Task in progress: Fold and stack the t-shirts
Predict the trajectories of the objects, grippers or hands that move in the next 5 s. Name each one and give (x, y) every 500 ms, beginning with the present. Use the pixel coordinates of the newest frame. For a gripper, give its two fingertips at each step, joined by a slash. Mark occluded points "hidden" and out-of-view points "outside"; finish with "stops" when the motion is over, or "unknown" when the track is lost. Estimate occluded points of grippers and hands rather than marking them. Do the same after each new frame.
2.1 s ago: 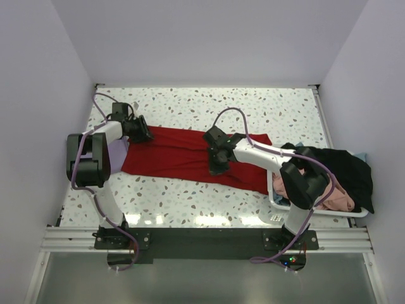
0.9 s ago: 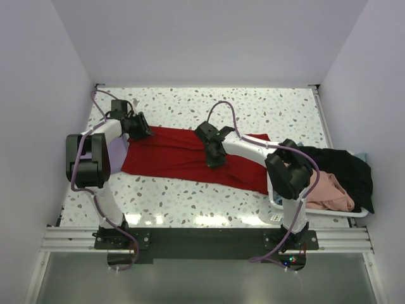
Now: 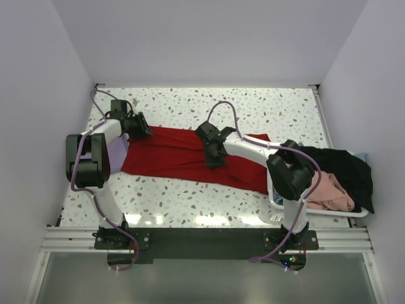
robot's left gripper: (148, 136)/(153, 134) (147, 136)/(153, 134) (147, 136)/(153, 134) (148, 136)/(153, 134) (148, 136)/(153, 134) (148, 126)/(154, 123) (148, 135)/(153, 132) (144, 138)/(149, 135) (143, 129)/(148, 127) (152, 143)/(158, 141) (150, 153)/(156, 151)
robot's right gripper: (210, 167)/(214, 167) (211, 168)/(214, 168) (212, 168)/(212, 168) (212, 171)/(212, 171) (209, 175)/(214, 175) (225, 149)/(240, 151) (241, 141)/(255, 145) (244, 135)/(258, 138) (241, 126)/(254, 129) (229, 125)/(242, 128) (224, 143)/(237, 146)

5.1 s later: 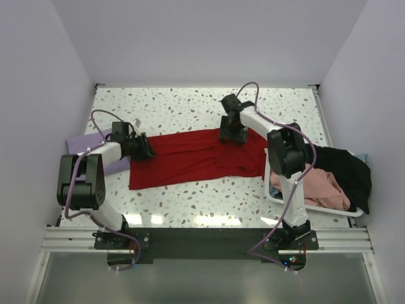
red t-shirt: (199, 157) (195, 156) (195, 156) (195, 157) (196, 160) (196, 160) (196, 159) (198, 159) (206, 160) (213, 159) (215, 159)
robot's left gripper: (150, 157)/(156, 155) (151, 170)/(157, 168) (149, 147)/(155, 145) (154, 166)/(159, 164) (156, 180)/(162, 178) (168, 192)/(174, 189) (168, 177)/(174, 175) (166, 191)/(172, 189) (183, 199)/(189, 198) (211, 203)/(217, 202) (217, 181)/(225, 180)
robot's right gripper: (224, 143)/(238, 145) (217, 130)/(230, 133) (218, 136)/(232, 139) (222, 144)/(236, 147) (220, 138)/(235, 139) (216, 128)/(230, 130) (215, 126)/(231, 129) (218, 142)/(234, 144) (221, 136)/(237, 138) (219, 129)/(235, 130) (218, 121)/(235, 122)

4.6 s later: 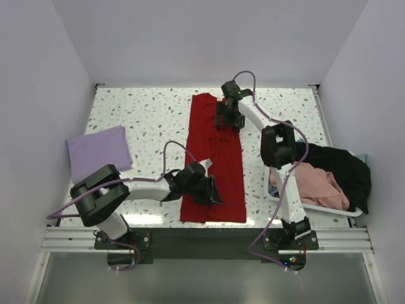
red t-shirt: (215, 159) (215, 159) (215, 159) (215, 159) (215, 159) (215, 159) (215, 159) (215, 159) (215, 158) (215, 150) (215, 142)
robot's left gripper: (216, 202)/(222, 201) (210, 181)/(218, 180) (178, 204)/(186, 203) (176, 208)/(183, 207) (176, 209)/(184, 208) (179, 209)/(186, 208) (180, 212)/(185, 211) (184, 216)/(184, 216) (184, 211)/(184, 211) (187, 188)/(187, 188) (190, 158)/(190, 158)
robot's right gripper: (219, 129)/(234, 130) (220, 118)/(238, 119) (222, 189)/(238, 187) (235, 215)/(247, 215) (242, 220)/(250, 220) (241, 221)/(242, 221) (241, 221)/(241, 221) (241, 221)/(241, 221) (244, 215)/(244, 215) (245, 194)/(245, 194) (241, 166)/(241, 166)

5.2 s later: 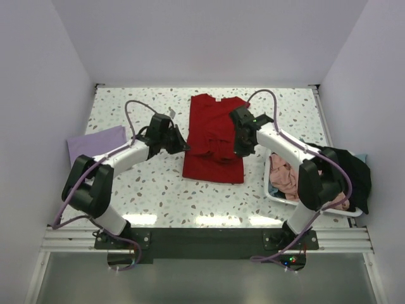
robot's left gripper: (189, 148)/(189, 148) (190, 132)/(190, 132) (185, 131)/(192, 127) (179, 143)/(187, 140) (180, 158)/(188, 156) (180, 166)/(186, 164) (180, 166)/(185, 165) (183, 167)/(187, 166) (188, 167)/(188, 167) (182, 169)/(182, 169) (181, 169)/(181, 169)
robot's right gripper: (240, 156)/(240, 156) (243, 142)/(243, 142) (237, 135)/(247, 137) (232, 133)/(247, 137) (233, 164)/(245, 167) (235, 174)/(245, 177) (235, 172)/(241, 174) (236, 172)/(241, 174) (238, 173)/(239, 173) (242, 173)/(242, 173) (246, 175)/(246, 175)

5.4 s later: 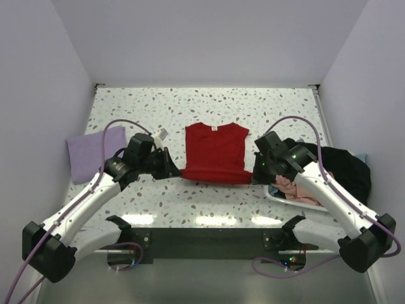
red t-shirt: (216, 154) (217, 155) (218, 154) (216, 149) (215, 144) stops
robot's left gripper: (181, 174)/(181, 174) (186, 161)/(186, 161) (188, 144)/(188, 144) (187, 129)/(187, 129) (187, 122)/(187, 122) (176, 127)/(187, 121) (179, 144)/(189, 139) (182, 140)/(191, 137) (183, 132)/(193, 130) (190, 135)/(199, 134) (198, 141)/(199, 141)
robot's right gripper: (252, 182)/(252, 182) (252, 170)/(252, 170) (250, 153)/(250, 153) (244, 135)/(244, 135) (241, 129)/(241, 130) (234, 125)/(250, 130) (227, 144)/(242, 147) (224, 150)/(239, 154) stops

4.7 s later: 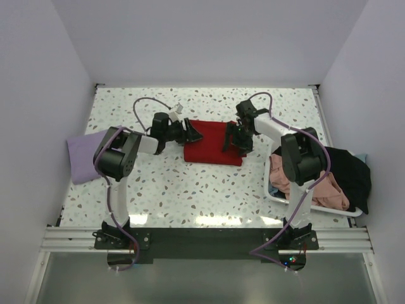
red t-shirt: (215, 142) (212, 144) (193, 144) (171, 144) (149, 141) (130, 139) (117, 137) (114, 139) (112, 144) (108, 145) (106, 150)
robot's left gripper: (195, 138)/(202, 137) (197, 140)/(198, 140) (173, 139)/(174, 139) (154, 134)/(154, 134) (135, 128)/(136, 128) (116, 123)/(117, 123) (108, 122)/(109, 122) (104, 124)/(105, 124) (96, 133)/(97, 133) (86, 134)/(87, 134) (68, 143)/(85, 139)
robot's right gripper: (223, 151)/(238, 155) (223, 152)/(238, 155) (226, 158)/(241, 162) (229, 162)/(244, 166) (229, 163)/(244, 166) (230, 165)/(245, 168) stops

